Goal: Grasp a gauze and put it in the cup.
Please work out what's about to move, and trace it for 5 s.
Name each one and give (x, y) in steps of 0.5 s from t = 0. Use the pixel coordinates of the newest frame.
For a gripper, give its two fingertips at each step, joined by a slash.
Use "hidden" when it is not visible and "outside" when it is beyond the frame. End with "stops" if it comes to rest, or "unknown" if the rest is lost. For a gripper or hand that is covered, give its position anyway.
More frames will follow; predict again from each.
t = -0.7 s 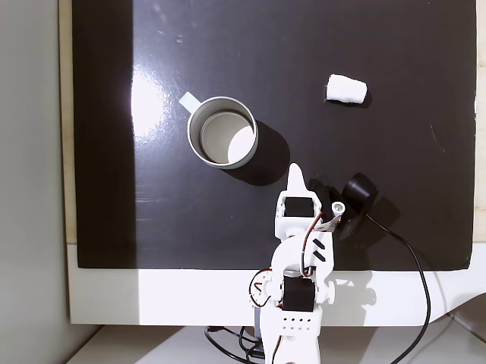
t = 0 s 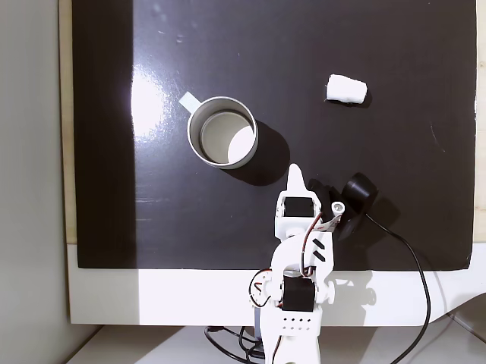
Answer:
gripper: (297, 165)/(297, 165) (300, 168)/(300, 168) (308, 160)/(308, 160) (321, 140)/(321, 140) (344, 124)/(353, 115) (341, 115)/(366, 84) (337, 110)/(360, 79) (336, 108)/(357, 78) (331, 107)/(343, 90) (334, 102)/(338, 97) (329, 90)/(332, 83)

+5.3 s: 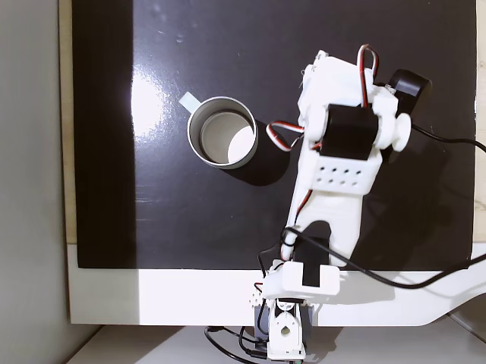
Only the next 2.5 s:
gripper: (317, 84)/(320, 77) (266, 98)/(267, 90) (243, 124)/(242, 116) (230, 127)/(230, 120) (216, 131)/(215, 124) (215, 135)/(209, 84)

